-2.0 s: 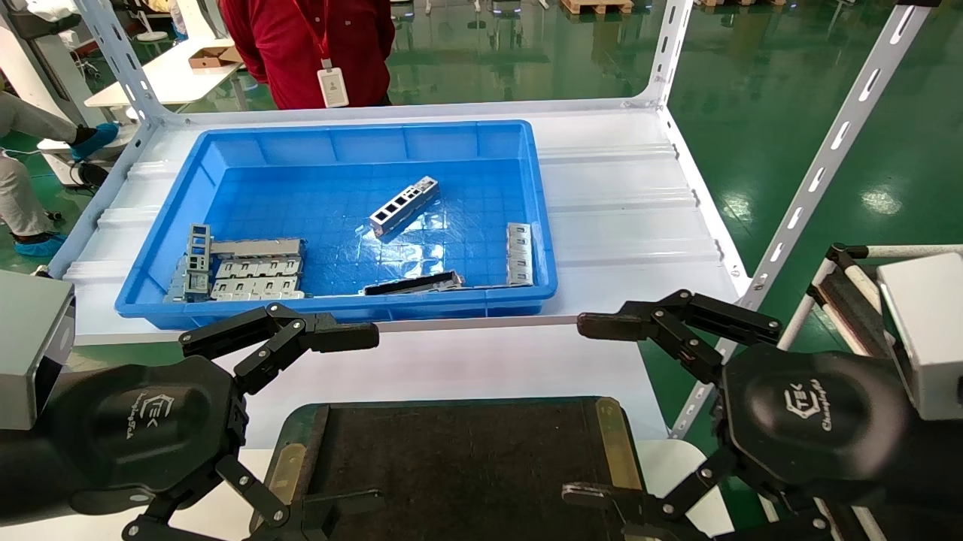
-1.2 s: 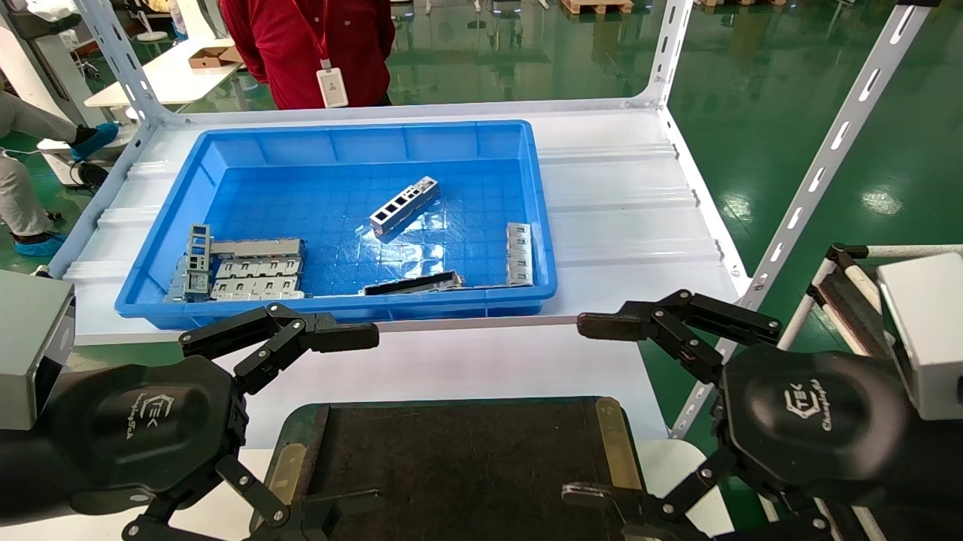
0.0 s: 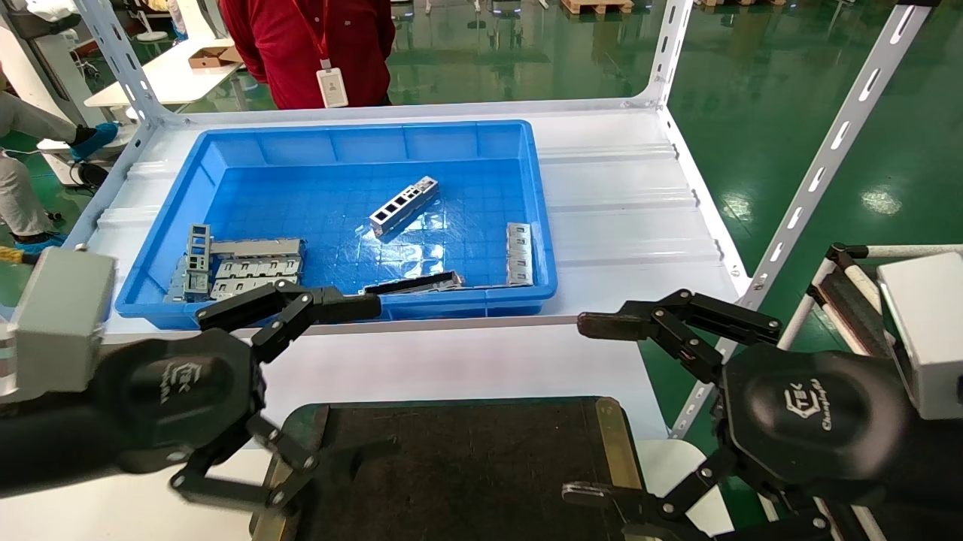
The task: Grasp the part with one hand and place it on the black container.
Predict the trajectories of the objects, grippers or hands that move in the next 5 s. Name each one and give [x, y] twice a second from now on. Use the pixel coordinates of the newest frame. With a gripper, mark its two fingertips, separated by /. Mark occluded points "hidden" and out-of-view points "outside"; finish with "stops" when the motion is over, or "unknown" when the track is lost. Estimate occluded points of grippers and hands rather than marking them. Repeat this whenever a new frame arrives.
perforated metal bracket: [403, 207] [403, 207] [403, 207] [403, 207] [403, 207] [403, 207] [403, 207] [401, 204] [401, 191] [410, 139] [423, 157]
robot's left gripper: [380, 428]/[365, 318] [405, 318]/[372, 251] [415, 223]/[372, 183] [408, 205]/[364, 174] [400, 219]/[357, 192] [401, 226]/[358, 202] [399, 227]/[364, 209] [390, 224]/[373, 215] [387, 208]/[378, 203] [389, 166]/[380, 160] [389, 179]/[382, 171]
robot's right gripper: [577, 494]/[577, 323] [577, 494]/[577, 323] [577, 494]/[577, 323] [577, 494]/[577, 323] [577, 494]/[577, 323] [576, 492]/[576, 324] [564, 472]/[566, 336] [548, 432]/[550, 364] [544, 406]/[545, 387] stops

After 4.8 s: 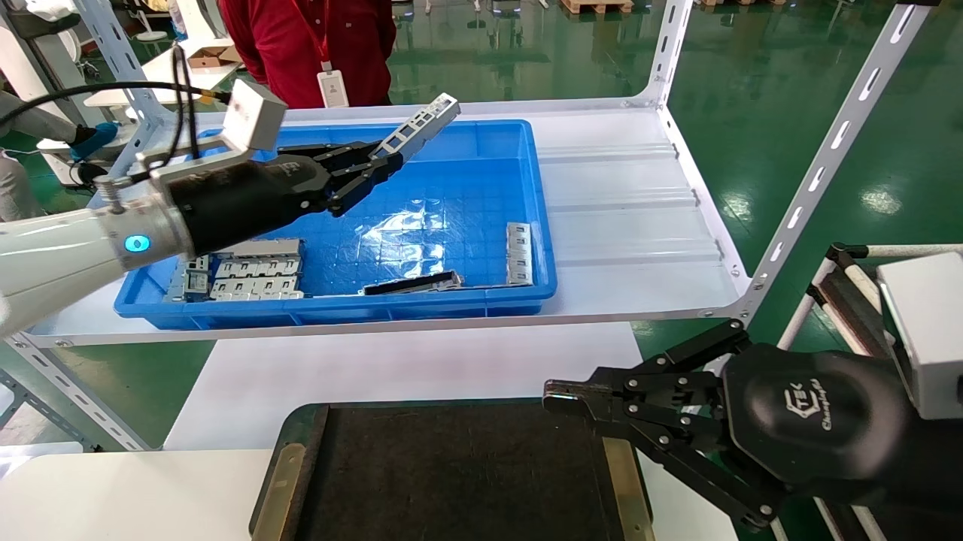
perforated metal bracket: [415, 131] [435, 197] [475, 361] [492, 469] [479, 464] [465, 448] [456, 437] [454, 443] stops
robot's left gripper: [389, 164]/[380, 156] [400, 231]/[393, 221] [435, 400]/[431, 385] [454, 522]/[447, 510] [458, 499]/[449, 494] [451, 468]/[442, 468] [456, 465]/[447, 466] [455, 467]/[446, 469] [455, 471]/[445, 473] [456, 474]/[443, 476] [463, 466]/[436, 471]
robot's right gripper: [544, 400]/[544, 392] [544, 400]/[544, 392] [544, 400]/[544, 392] [544, 400]/[544, 392] [544, 400]/[544, 392] [544, 400]/[544, 392] [544, 400]/[544, 392] [544, 400]/[544, 392] [544, 401]/[544, 392] [544, 408]/[545, 385] [550, 439]/[552, 359]

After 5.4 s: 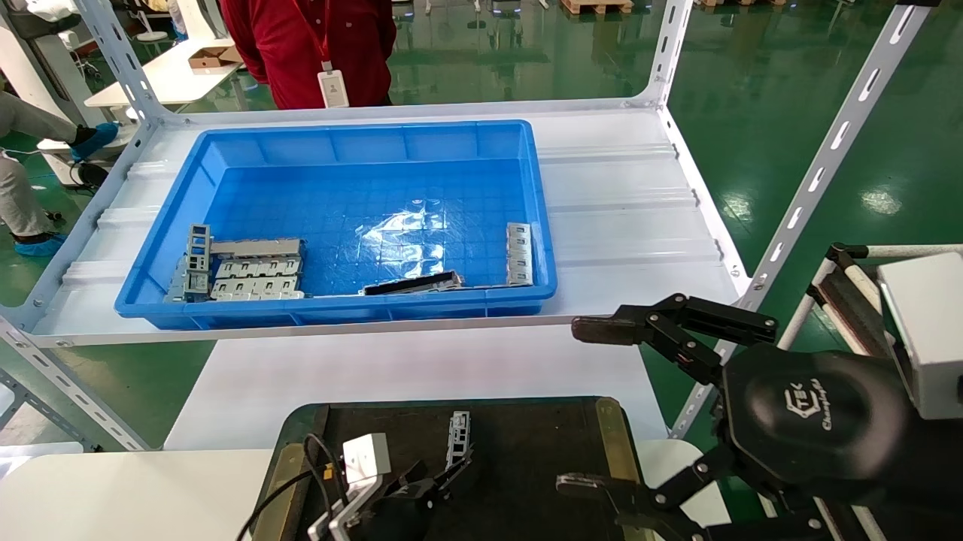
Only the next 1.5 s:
robot's left gripper: [465, 460]/[425, 467] [437, 484]/[394, 483] [381, 510]/[340, 500] [350, 515]/[311, 500]
robot's right gripper: [563, 471]/[565, 337] [576, 492]/[576, 324] stops

